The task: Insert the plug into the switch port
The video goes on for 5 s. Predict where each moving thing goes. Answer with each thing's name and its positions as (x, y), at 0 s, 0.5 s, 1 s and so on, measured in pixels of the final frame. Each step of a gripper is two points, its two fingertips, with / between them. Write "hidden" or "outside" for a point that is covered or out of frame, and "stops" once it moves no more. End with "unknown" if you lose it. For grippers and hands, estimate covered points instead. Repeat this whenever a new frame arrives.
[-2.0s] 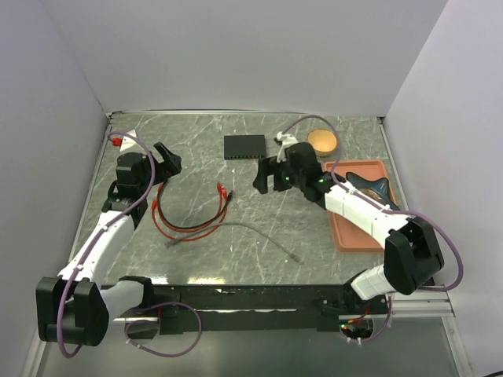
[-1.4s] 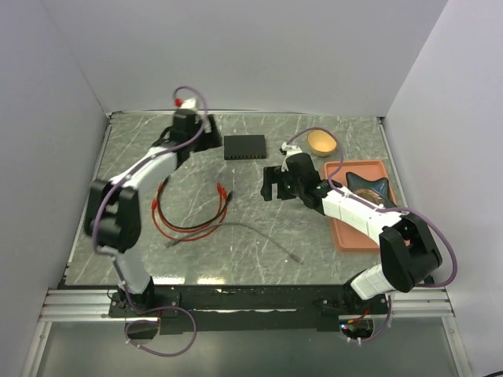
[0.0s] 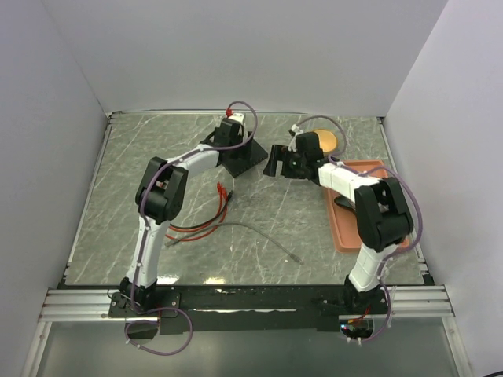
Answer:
black ethernet cable: (192, 211) (192, 211) (192, 211) (192, 211) (192, 211) (192, 211) (192, 212) (205, 202) (248, 169) (248, 199) (250, 197)
robot's left gripper: (227, 151)/(248, 154) (208, 157)/(232, 156) (202, 182)/(226, 179) (198, 186)/(221, 183) (195, 192)/(218, 188) (204, 197)/(225, 195) (224, 197)/(232, 197) (236, 184)/(236, 184) (246, 130)/(247, 130) (252, 191)/(252, 191) (254, 180)/(254, 180)
robot's right gripper: (265, 172)/(285, 174) (254, 148)/(273, 152) (249, 153)/(267, 158) (229, 168)/(247, 172) (213, 169)/(230, 173) (231, 182)/(250, 185) (253, 190)/(272, 195) (258, 188)/(277, 191) (283, 163)/(303, 159) (263, 194)/(278, 187) (248, 197)/(255, 194)

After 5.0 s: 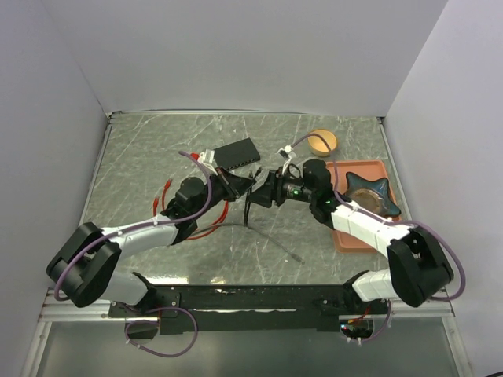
black ethernet cable: (250, 197) (251, 193) (253, 195) (254, 203) (251, 205) (251, 204) (251, 206) (251, 206) (255, 206) (279, 209) (312, 201)
robot's left gripper: (254, 180)/(254, 180) (240, 185)/(251, 183) (222, 177)/(235, 177) (239, 182)/(246, 184) (246, 181)/(246, 181) (241, 178)/(241, 178) (238, 178)/(238, 178) (237, 178)/(237, 178) (227, 179)/(243, 172) (235, 131)/(261, 128) (227, 143)/(248, 142)
robot's right gripper: (247, 198)/(254, 194) (245, 195)/(245, 195) (249, 203)/(249, 203) (248, 213)/(248, 213) (242, 214)/(245, 208) (247, 190)/(263, 178) (235, 195)/(245, 188) (235, 193)/(238, 191) (242, 189)/(242, 189) (286, 186)/(287, 185) (306, 178)/(308, 178)

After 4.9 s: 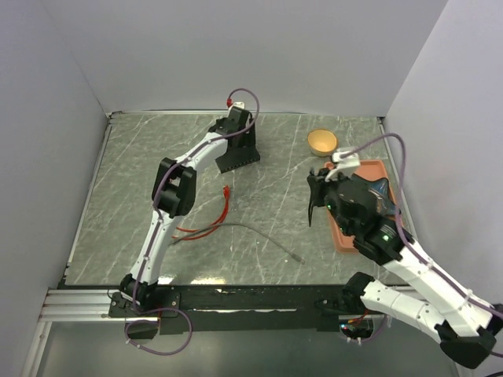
black network switch: (237, 156) (236, 158) (237, 170) (242, 186) (244, 192) stops
black ethernet cable: (313, 200) (306, 211) (301, 215) (298, 220) (297, 223) (296, 222) stops
red ethernet cable: (194, 214) (194, 214) (193, 214) (191, 215) (186, 217) (181, 219) stops
robot's left gripper: (228, 143)/(249, 142) (224, 148)/(245, 147) (222, 165)/(243, 163) (234, 179)/(255, 180) (222, 190)/(244, 188) (217, 186)/(237, 183) (228, 180)/(246, 179) (232, 181)/(248, 181) stops
robot's right gripper: (309, 177)/(310, 177) (283, 198)/(285, 197) (273, 207)/(275, 206) (266, 216)/(268, 215) (262, 221)/(263, 220) (257, 217)/(258, 216) (256, 215)/(258, 214) stops

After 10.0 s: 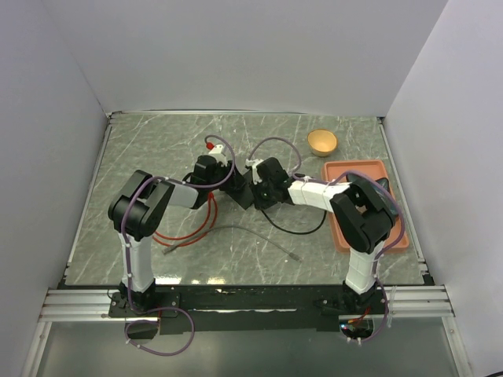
red ethernet cable: (179, 220) (179, 220) (179, 220) (179, 220) (179, 220) (180, 215) (184, 202) (193, 200) (208, 205) (215, 208) (215, 209)
robot's left gripper: (239, 181)/(247, 181) (225, 182)/(239, 179) (220, 190)/(234, 186) (210, 186)/(226, 183) (202, 195)/(213, 192) (207, 193)/(207, 193) (183, 162)/(183, 161) (216, 172)/(216, 172) (228, 174)/(228, 174) stops
robot's right gripper: (256, 206)/(257, 205) (247, 201)/(263, 193) (250, 204)/(268, 197) (252, 209)/(269, 201) (254, 209)/(272, 202) (255, 210)/(273, 202) (257, 201)/(277, 193) (257, 190)/(277, 178) (232, 185)/(249, 176) (224, 181)/(236, 175) (222, 181)/(230, 176)

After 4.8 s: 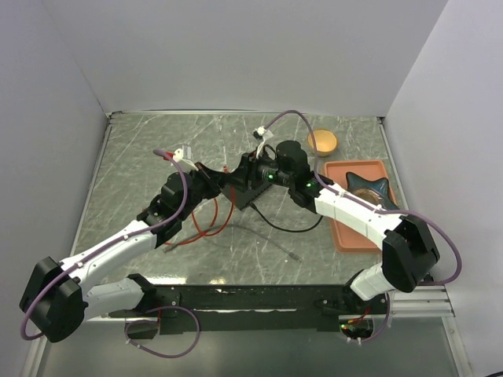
red ethernet cable: (215, 208) (215, 210) (216, 208) (217, 206) (231, 204) (241, 204) (248, 203) (247, 202) (244, 203) (239, 202) (249, 207)
robot's left gripper: (228, 174)/(228, 173) (229, 179)/(229, 178) (228, 174)/(229, 174) (229, 172)/(229, 172) (216, 172)/(233, 166) (232, 171)/(245, 175) (233, 168)/(245, 166) (235, 170)/(245, 167) (243, 168)/(243, 168) (236, 168)/(236, 168) (240, 179)/(240, 179)
robot's right gripper: (224, 180)/(233, 175) (226, 186)/(238, 179) (228, 196)/(240, 187) (227, 190)/(231, 187) (242, 184)/(242, 184) (254, 194)/(254, 194) (257, 182)/(257, 182) (255, 186)/(255, 186) (252, 189)/(252, 189) (258, 180)/(280, 164) (245, 201)/(249, 187)

